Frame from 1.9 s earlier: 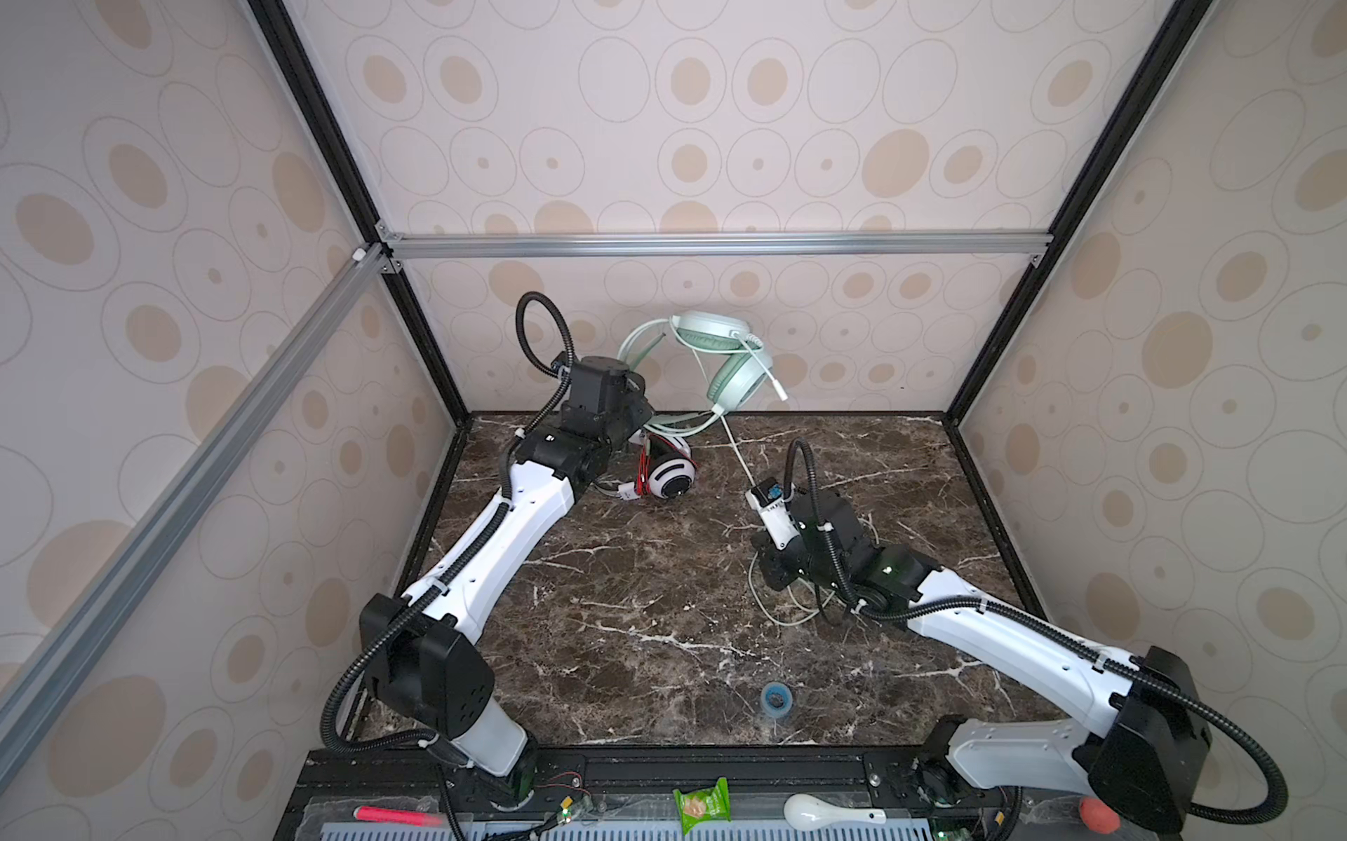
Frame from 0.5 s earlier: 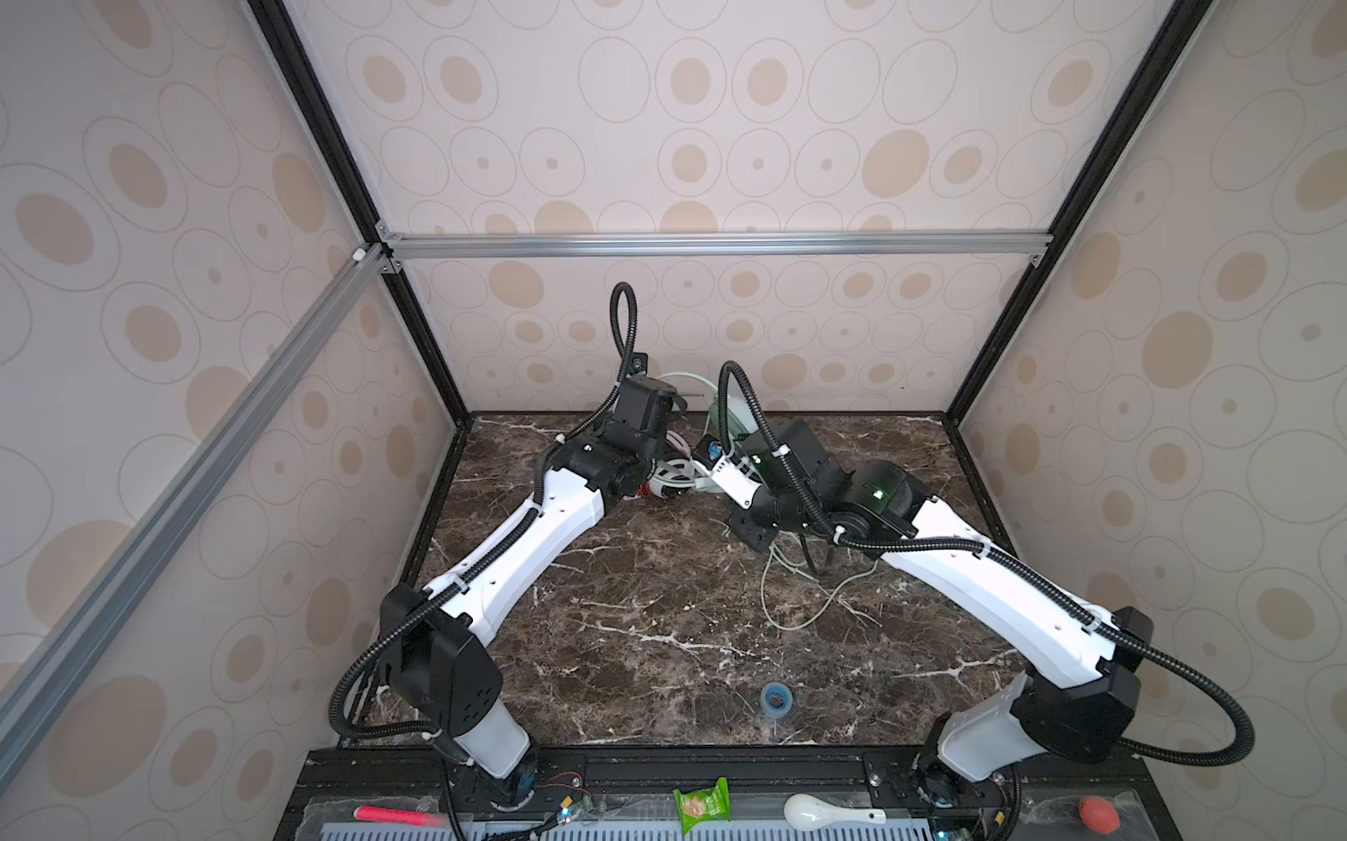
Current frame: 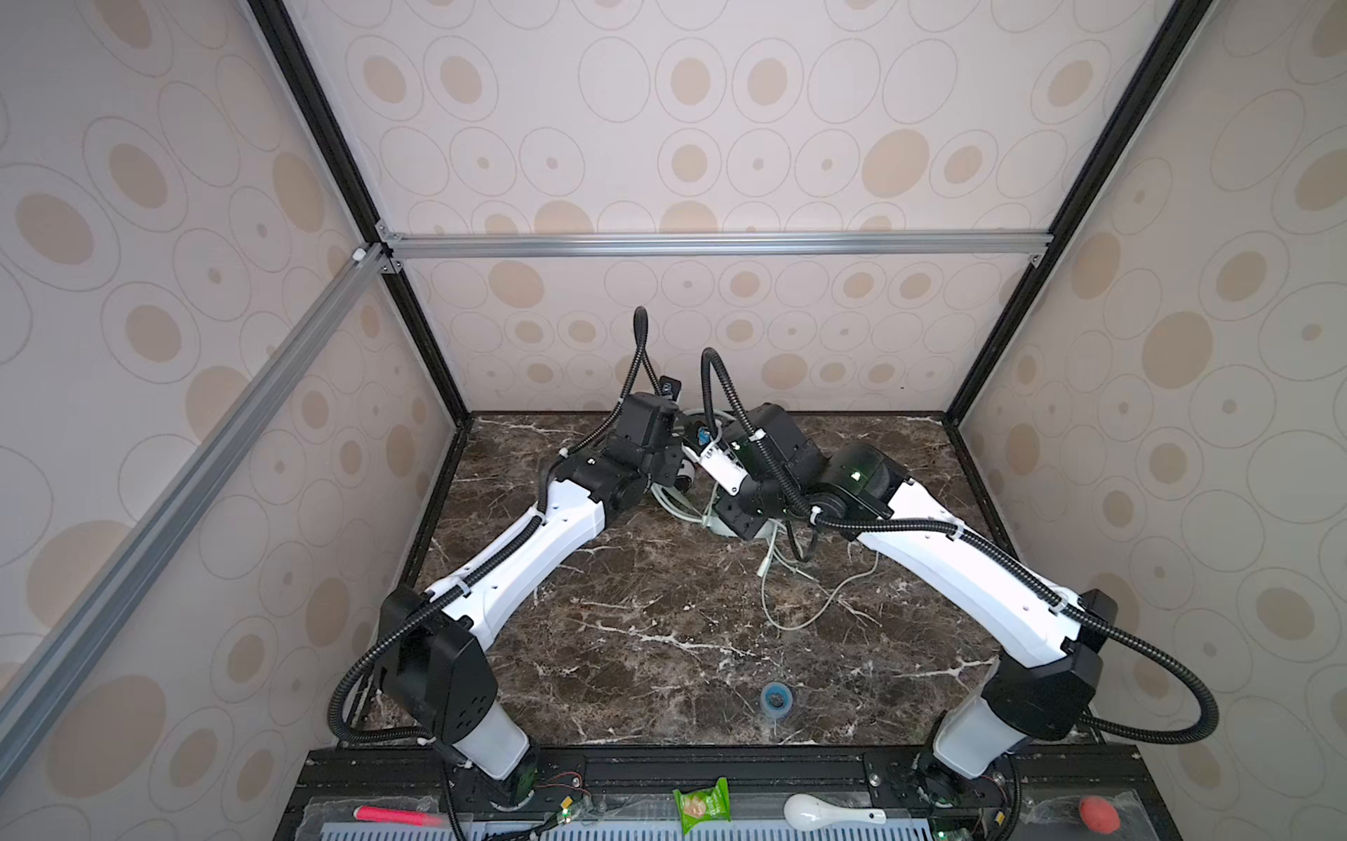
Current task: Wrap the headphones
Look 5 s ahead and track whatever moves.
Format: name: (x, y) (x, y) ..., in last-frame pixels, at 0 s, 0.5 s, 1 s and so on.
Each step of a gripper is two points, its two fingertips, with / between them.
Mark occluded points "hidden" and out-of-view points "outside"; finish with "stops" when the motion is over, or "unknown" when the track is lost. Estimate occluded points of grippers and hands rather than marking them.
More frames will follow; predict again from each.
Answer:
mint green wired headphones: (711, 475) (711, 486) (711, 488) (713, 485) (716, 495) (722, 498) (725, 503) (734, 504) (741, 481) (738, 446) (739, 438)
robot's left gripper: (658, 440)/(659, 440) (668, 439)/(669, 439) (668, 436)/(669, 436) (662, 433)/(664, 434) (664, 446)/(665, 446) (670, 442)/(671, 442) (670, 447)/(671, 448) (680, 451)/(681, 451) (676, 428)/(677, 428) (664, 399)/(665, 399) (665, 396)/(666, 396)
robot's right gripper: (719, 493)/(719, 493) (705, 489)/(705, 489) (701, 483)/(701, 483) (740, 480)/(740, 480) (758, 464)/(761, 462) (776, 451)/(778, 450) (785, 454)/(791, 451) (791, 463)/(804, 460) (807, 465)/(839, 455) (782, 510)/(810, 492) (755, 490)/(776, 481)

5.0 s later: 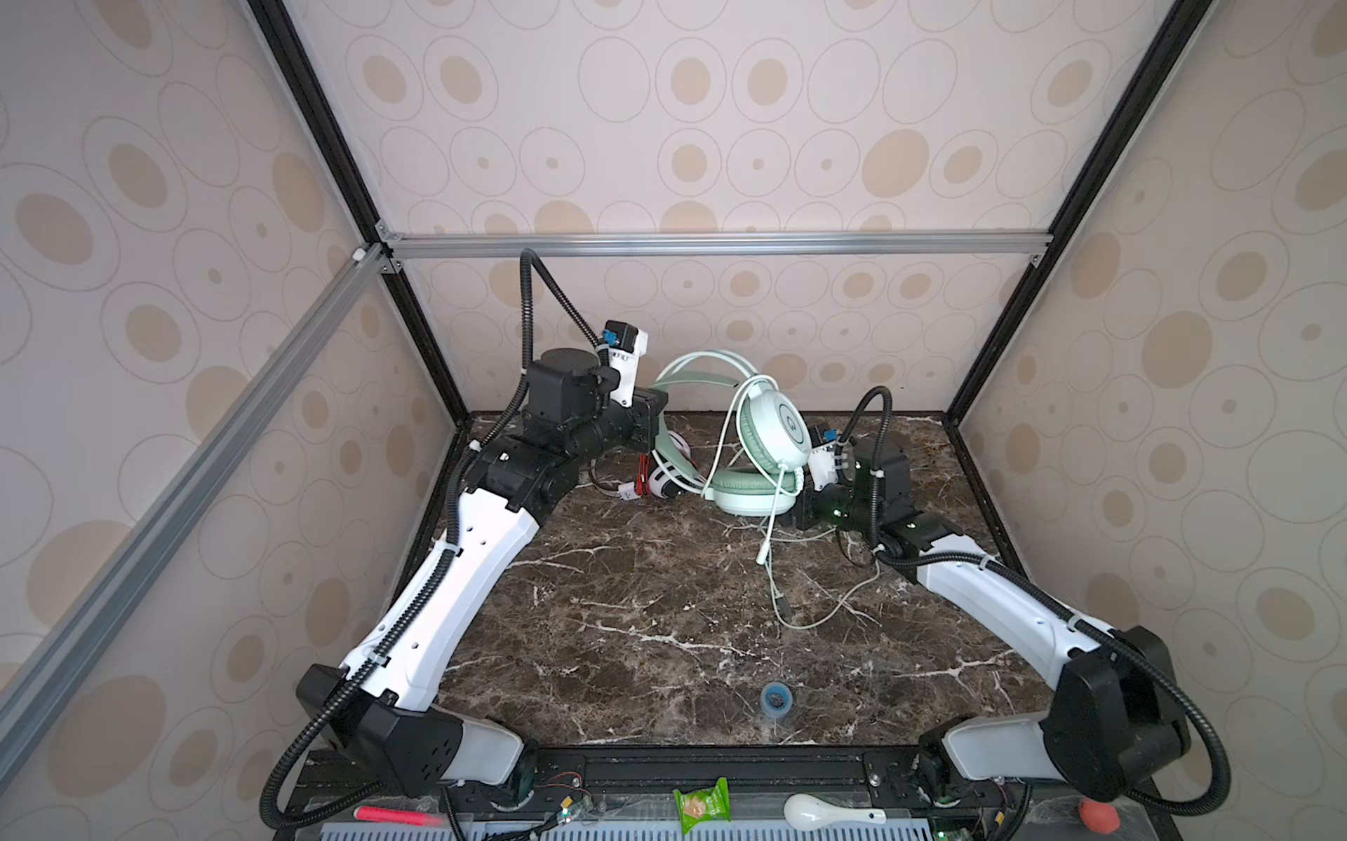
mint green wired headphones: (739, 439) (749, 414) (751, 399) (758, 399) (765, 399) (769, 405) (774, 381) (775, 357) (760, 324) (720, 266) (705, 301)
robot's left gripper: (665, 396)/(666, 397) (667, 377)/(668, 377) (671, 375)/(672, 375) (681, 355)/(682, 355) (691, 367)/(692, 366) (702, 374)/(703, 374) (710, 346)/(711, 346) (708, 319)/(709, 319) (692, 294)/(693, 294) (639, 277)/(640, 276) (621, 310)/(622, 309)
robot's right gripper: (756, 491)/(779, 480) (751, 472)/(752, 472) (756, 460)/(757, 460) (764, 423)/(765, 423) (775, 430)/(775, 430) (786, 418)/(787, 418) (763, 435)/(765, 435) (732, 447)/(741, 446) (739, 490)/(741, 490) (737, 518)/(737, 518) (729, 551)/(729, 551)

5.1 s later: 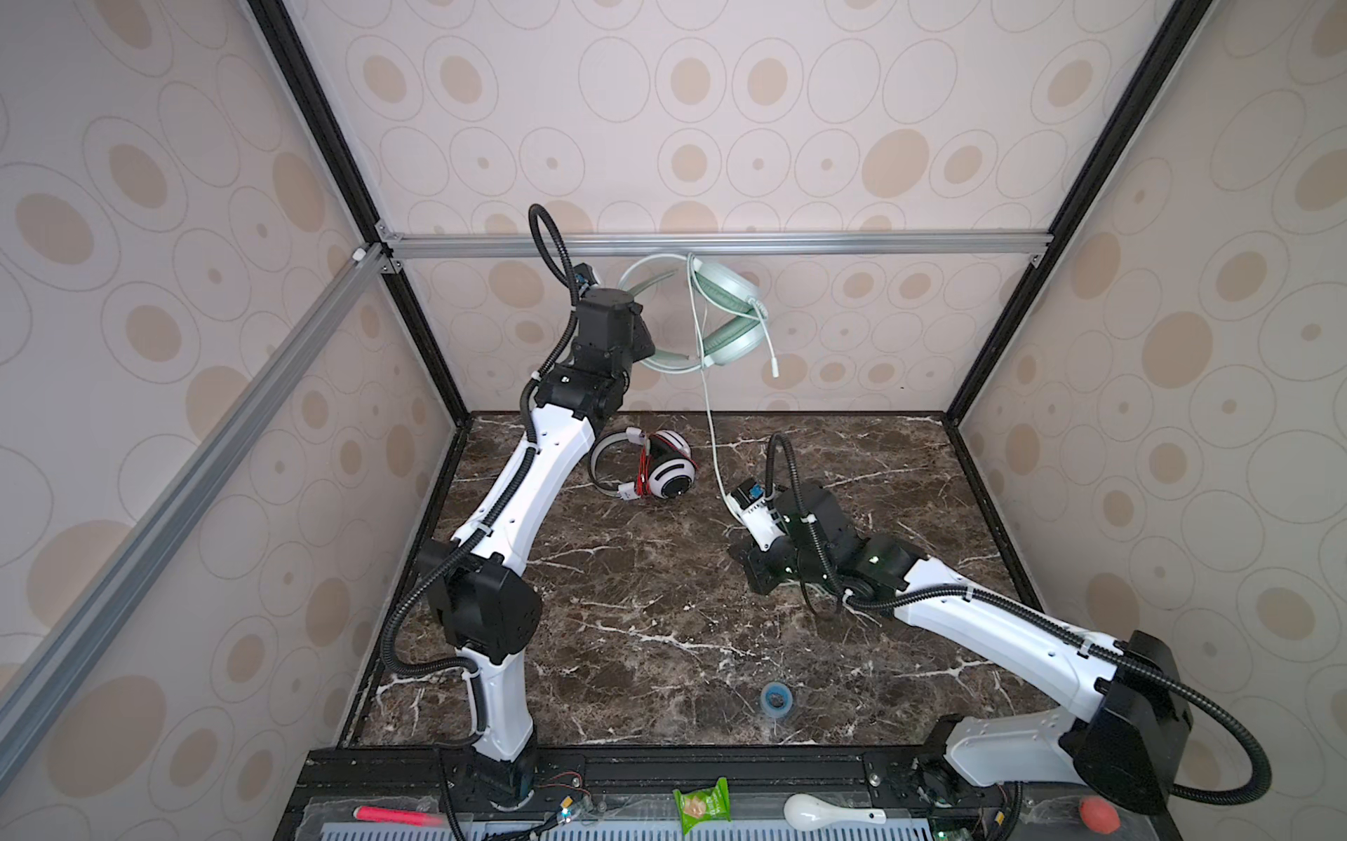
mint green wired headphones: (703, 313) (697, 349) (714, 427) (721, 486) (736, 498) (757, 479) (787, 432) (807, 387) (807, 358) (772, 316) (734, 295)
robot's left gripper: (616, 319)/(618, 318) (616, 337)/(617, 337) (647, 417)/(649, 417) (663, 442)/(665, 442) (679, 451)/(680, 451) (695, 425)/(696, 425) (716, 368)/(717, 368) (724, 332)/(725, 332) (718, 314)/(720, 314) (687, 294)/(688, 294) (634, 280)/(636, 279)
robot's right gripper: (730, 551)/(730, 551) (740, 518)/(740, 518) (757, 472)/(758, 472) (784, 435)/(784, 435) (800, 443)/(800, 443) (791, 451)/(797, 449) (785, 437)/(790, 435) (773, 438)/(777, 437) (758, 435)/(763, 434) (757, 443)/(757, 443) (747, 484)/(747, 484)

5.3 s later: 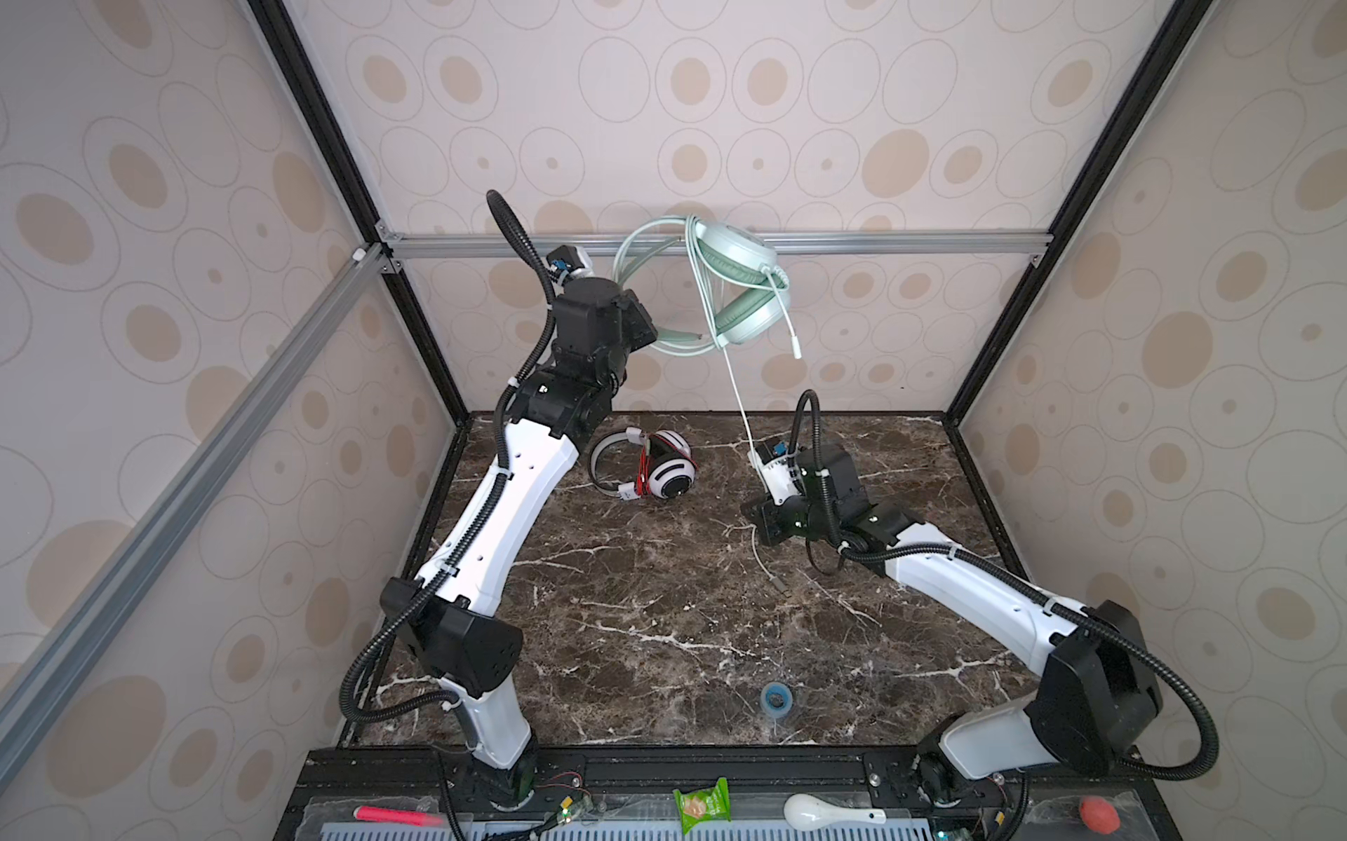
mint green wired headphones: (711, 286) (699, 328) (703, 388) (709, 454) (720, 500) (730, 514) (746, 506) (759, 484) (771, 456) (787, 428) (798, 409)
robot's left gripper: (621, 298)/(622, 297) (609, 327)/(610, 327) (616, 362)/(617, 362) (648, 421)/(649, 421) (673, 453)/(674, 453) (680, 458)/(681, 458) (694, 458)/(695, 459) (701, 420)/(703, 421) (707, 395)/(708, 395) (719, 368)/(720, 368) (728, 341)/(729, 341)
robot's right gripper: (742, 509)/(742, 509) (732, 538)/(732, 538) (735, 512)/(736, 512) (745, 485)/(745, 485) (763, 464)/(764, 464) (774, 470)/(776, 469) (786, 465)/(791, 463) (789, 440)/(801, 434) (788, 436)/(807, 426) (788, 450)/(807, 439) (787, 477)/(806, 468)

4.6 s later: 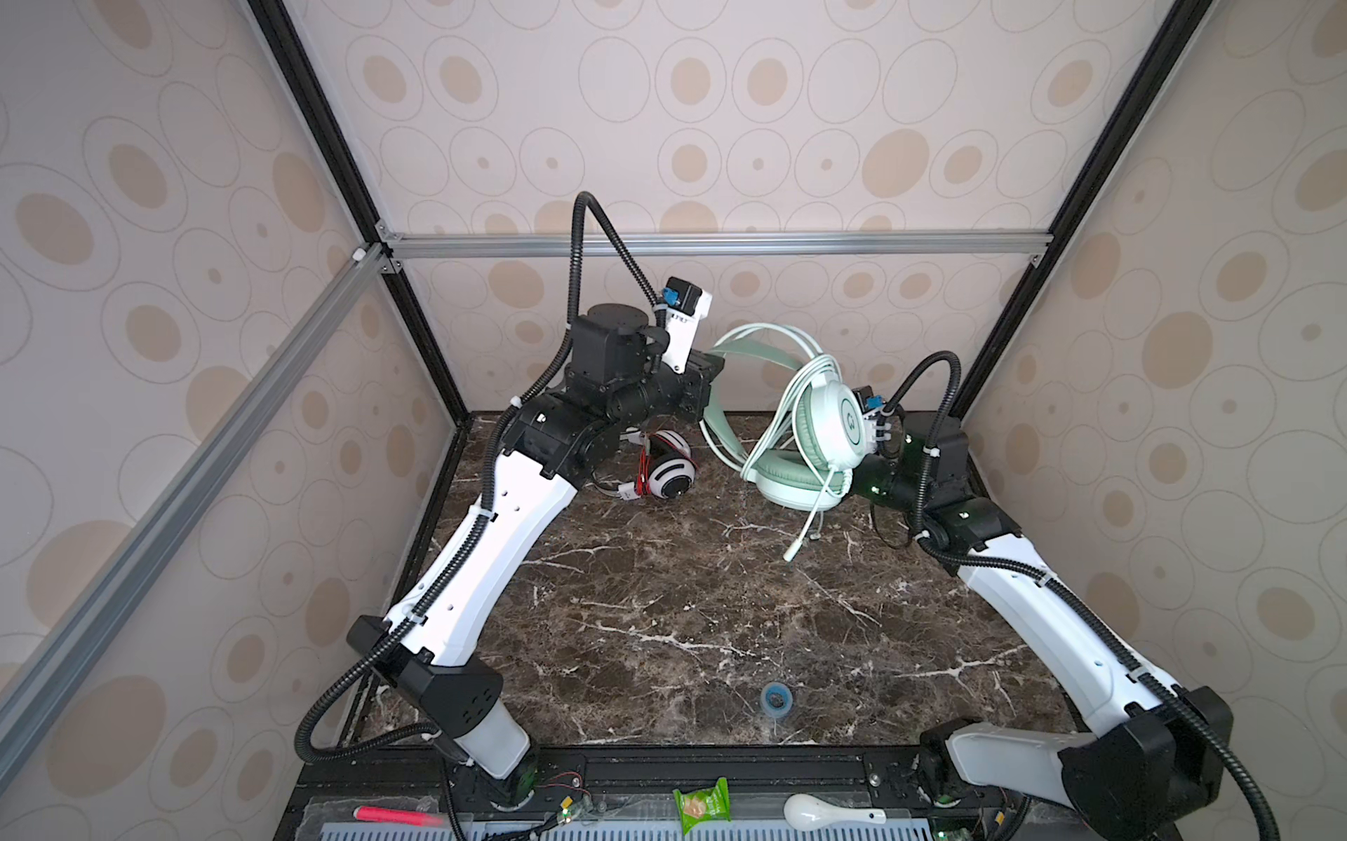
mint green wired headphones: (791, 423) (800, 405) (805, 397) (811, 389) (813, 386) (817, 384) (819, 383) (809, 370) (787, 341) (763, 323) (747, 344)
robot's left gripper: (722, 362)/(723, 362) (728, 339)/(729, 340) (729, 338)/(730, 338) (732, 331)/(733, 331) (732, 331)/(733, 332) (734, 328)/(735, 328) (735, 329)/(737, 329) (734, 330)/(735, 330) (689, 316)/(690, 315) (677, 323)/(678, 323) (666, 339)/(667, 338)
robot's right gripper: (788, 454)/(806, 444) (787, 482)/(805, 474) (787, 502)/(803, 497) (789, 515)/(801, 511) (786, 514)/(799, 510) (780, 510)/(796, 506) (778, 497)/(792, 493) (782, 496)/(785, 495) (791, 498)/(792, 498) (778, 515)/(780, 514) (766, 534)/(768, 533)

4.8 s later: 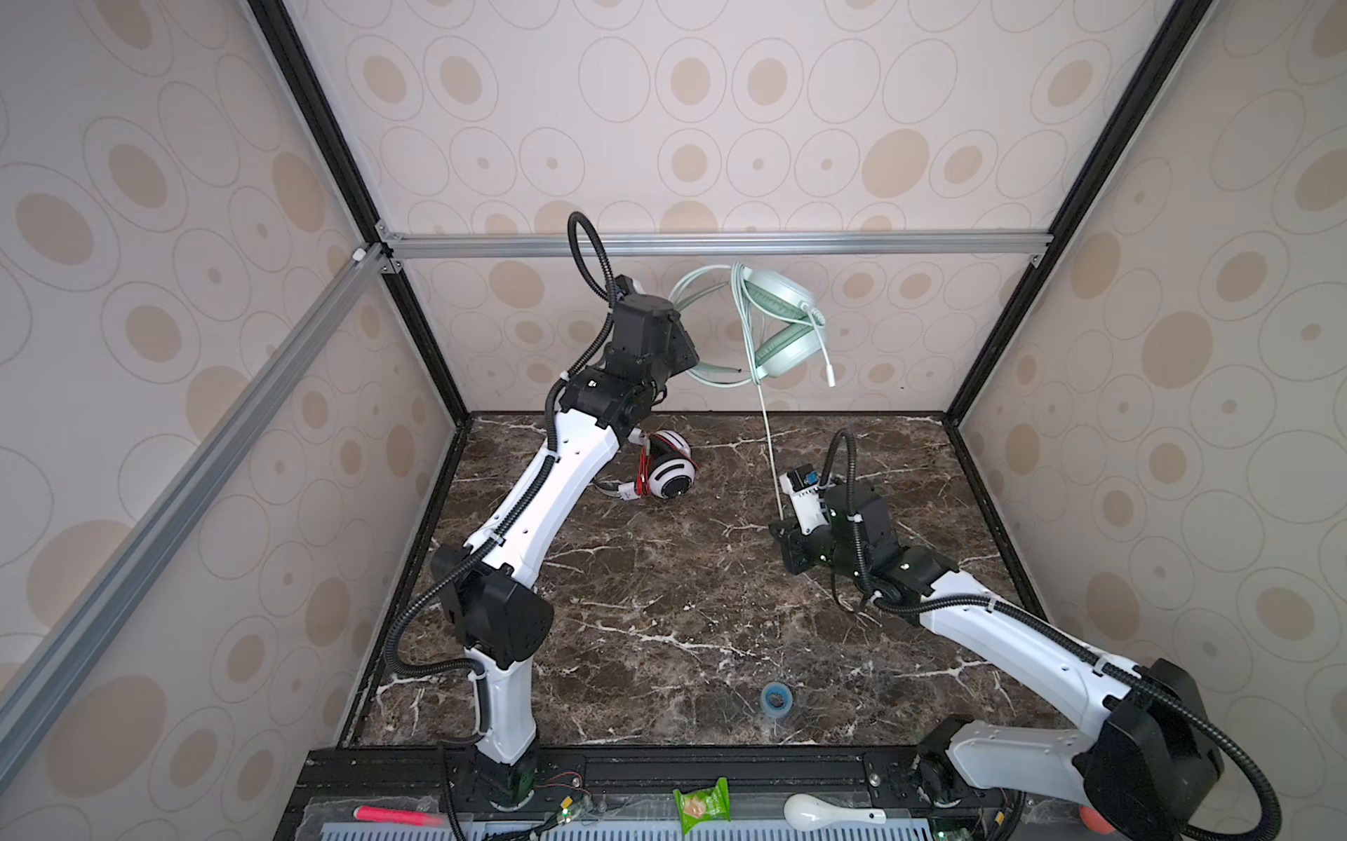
mint green wired headphones: (754, 324) (737, 375) (722, 427) (720, 492) (737, 504) (742, 512) (744, 520) (745, 526) (750, 522) (776, 504) (802, 479)
robot's left gripper: (670, 334)/(671, 333) (657, 351)/(658, 351) (657, 409)/(658, 409) (662, 453)/(663, 453) (683, 459)/(684, 460) (694, 463)/(695, 464) (698, 471)/(699, 471) (695, 473)/(696, 474) (697, 477)/(698, 478) (717, 476)/(718, 476) (742, 459)/(743, 459)
robot's right gripper: (771, 527)/(773, 526) (759, 535)/(761, 533) (742, 490)/(744, 488) (762, 467)/(764, 465) (779, 466)/(781, 464) (789, 469)/(791, 467) (794, 485)/(801, 478) (795, 495)/(812, 481) (816, 500)/(855, 482) (837, 463)/(886, 449) (855, 460)/(909, 446)

